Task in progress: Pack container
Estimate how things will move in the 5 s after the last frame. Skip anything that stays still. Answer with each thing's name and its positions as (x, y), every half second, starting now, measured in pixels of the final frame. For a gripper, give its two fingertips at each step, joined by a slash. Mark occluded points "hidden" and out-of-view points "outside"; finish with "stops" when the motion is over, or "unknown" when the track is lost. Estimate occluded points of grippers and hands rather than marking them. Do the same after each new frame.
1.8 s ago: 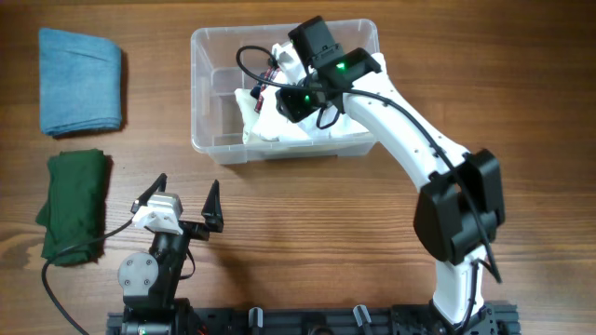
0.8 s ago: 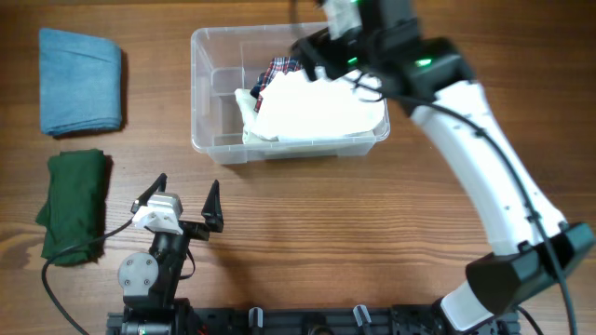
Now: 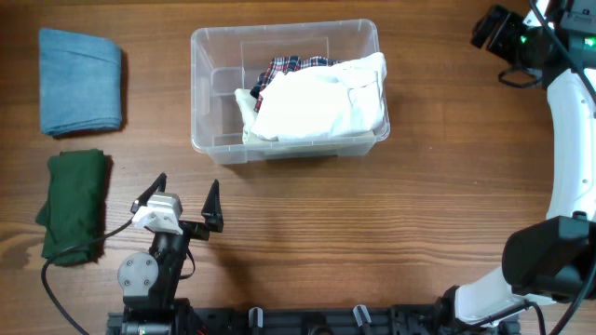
robot's left gripper: (165, 175)/(214, 181) (163, 173)/(212, 178) (143, 159)/(196, 151) (142, 160)/(192, 145) (63, 206)/(113, 177) (55, 209)/(105, 195) (59, 206)/(105, 201) (73, 193)/(113, 200) (66, 195)/(103, 201) (54, 206)/(90, 210) (70, 215)/(87, 215)

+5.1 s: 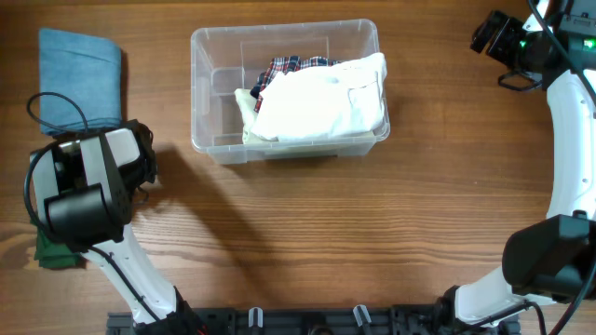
dark green folded cloth: (67, 209) (75, 200) (99, 155) (107, 120) (132, 94) (156, 68) (228, 46) (331, 26) (329, 37) (328, 44) (325, 50)
robot's left gripper: (70, 215)/(87, 215) (88, 213)/(90, 213) (104, 163)/(105, 163) (105, 152)/(107, 152) (132, 131)/(133, 131) (146, 78)/(148, 77) (203, 29)/(205, 29) (295, 19)/(296, 21) (298, 27)/(299, 28) (300, 39)/(300, 40) (306, 50)/(307, 53)

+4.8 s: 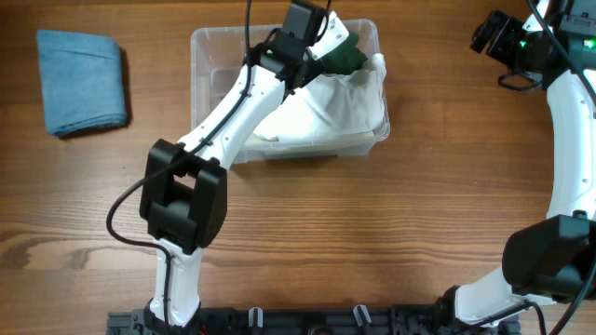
dark green folded cloth: (328, 51) (322, 49) (317, 47) stops
robot's left gripper: (305, 49)/(306, 50) (301, 36)/(318, 59) (322, 28)/(341, 48) (332, 22)/(347, 29) (335, 35)/(335, 35) (335, 53)/(335, 53) (335, 53)/(336, 53) (297, 27)/(335, 28) (175, 38)/(222, 32) (106, 73)/(143, 63) (105, 86)/(138, 82)

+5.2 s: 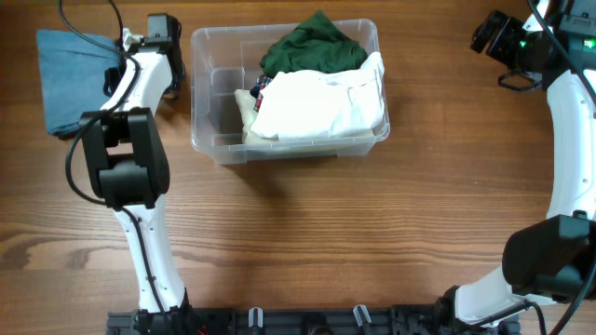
blue folded denim: (81, 82) (77, 82) (67, 82) (63, 82) (93, 64) (131, 49) (158, 49) (185, 39) (225, 41) (235, 57) (245, 72)
robot's left gripper: (107, 93)/(139, 90) (93, 96)/(123, 93) (88, 103)/(98, 102) (89, 105)/(90, 105) (104, 68)/(106, 68) (136, 59)/(138, 59) (134, 54)/(136, 53) (169, 50)/(171, 49) (220, 53)/(222, 52) (224, 83)/(225, 82) (240, 95)/(242, 94)

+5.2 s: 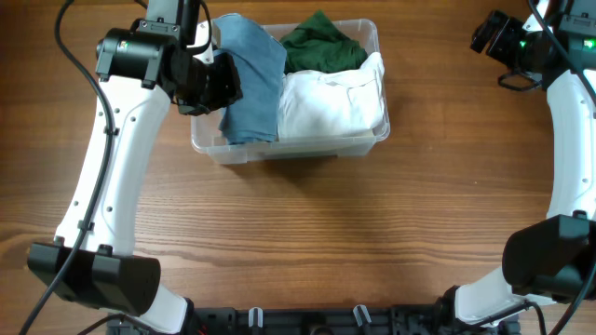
blue folded denim: (250, 79) (249, 79) (248, 78) (245, 75) (234, 69) (226, 67) (241, 69) (253, 73) (251, 77) (250, 81) (250, 84)
robot's left gripper: (235, 96)/(237, 96) (233, 97)/(235, 96) (232, 95)/(234, 95) (231, 91)/(233, 91) (222, 87)/(224, 87) (212, 91)/(214, 91) (233, 89)/(235, 88) (245, 103)/(247, 103) (244, 106)/(246, 106) (235, 104)/(248, 103) (230, 95)/(242, 93)

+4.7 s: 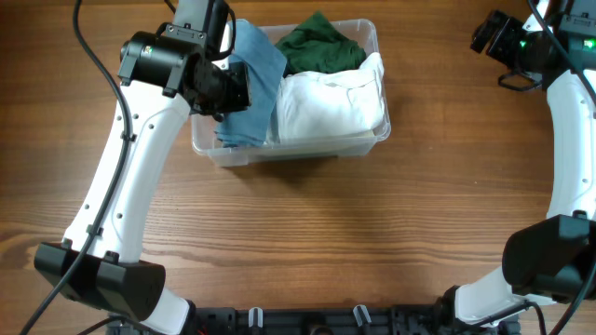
blue folded denim: (250, 83) (251, 85) (254, 89) (251, 82) (263, 52) (282, 61) (296, 66) (302, 68) (283, 72) (255, 80) (253, 86)
robot's left gripper: (230, 99)/(244, 98) (233, 97)/(242, 95) (240, 99)/(241, 99) (239, 82)/(240, 82) (249, 51)/(250, 51) (256, 55)/(256, 55) (276, 67)/(277, 67) (277, 72)/(277, 72) (251, 71)/(251, 72) (225, 82)/(231, 83) (222, 86)/(225, 87)

